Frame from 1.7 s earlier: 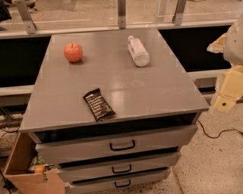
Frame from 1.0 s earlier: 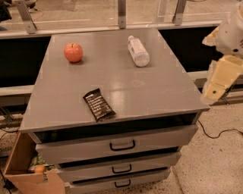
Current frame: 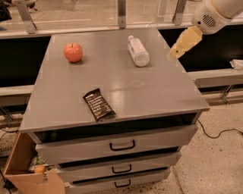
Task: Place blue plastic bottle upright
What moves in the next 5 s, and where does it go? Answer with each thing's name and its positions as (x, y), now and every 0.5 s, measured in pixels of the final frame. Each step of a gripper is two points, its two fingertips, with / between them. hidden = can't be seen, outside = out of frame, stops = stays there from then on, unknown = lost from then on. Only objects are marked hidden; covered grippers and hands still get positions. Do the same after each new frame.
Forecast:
clear plastic bottle with blue label: (138, 52) (138, 52) (138, 52) (138, 52) (138, 52) (138, 52) (138, 52) (138, 52) (139, 52) (141, 49) (146, 42)
robot gripper with yellow fingers: (169, 59)/(191, 22) (163, 57)/(189, 22) (152, 53)/(182, 24) (138, 47)/(172, 27) (125, 41)/(162, 30) (119, 39)/(158, 36) (118, 43)/(156, 38) (119, 47)/(156, 41) (122, 49)/(155, 42) (127, 49)/(153, 41) (132, 41)/(154, 35)

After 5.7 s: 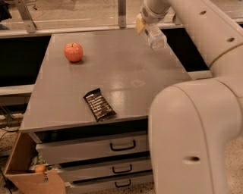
clear plastic bottle with blue label: (152, 32) (158, 26) (162, 21) (157, 20) (156, 21) (157, 24) (155, 26) (152, 30) (151, 32) (151, 33) (154, 36)
robot gripper with yellow fingers: (138, 31)/(155, 27) (143, 21)/(157, 15) (148, 13)/(159, 6) (143, 11)/(155, 4) (142, 12)/(153, 5) (144, 15)/(154, 7) (144, 19)/(154, 10) (143, 23)/(154, 14) (143, 25)/(154, 16) (144, 28)/(155, 19) (149, 32)/(160, 24)

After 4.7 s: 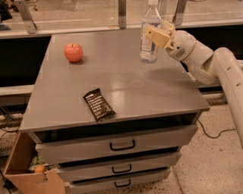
clear plastic bottle with blue label: (150, 33) (156, 38) (162, 43) (168, 47) (173, 51) (180, 55) (187, 58) (189, 60) (189, 62) (187, 64) (185, 67)
robot gripper with yellow fingers: (144, 28)/(155, 20) (151, 34)/(162, 26) (158, 40)/(169, 31) (164, 45)/(175, 35) (169, 50)/(180, 39) (177, 53)/(187, 42) (185, 58)/(194, 46) (187, 60)/(196, 48) (186, 63)/(196, 49) (190, 74)/(195, 48) (194, 84)/(194, 46)

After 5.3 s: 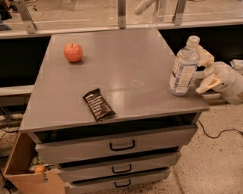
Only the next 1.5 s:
robot gripper with yellow fingers: (196, 91)/(194, 45) (210, 89)/(204, 41) (223, 87)/(214, 36) (232, 86)/(220, 33)

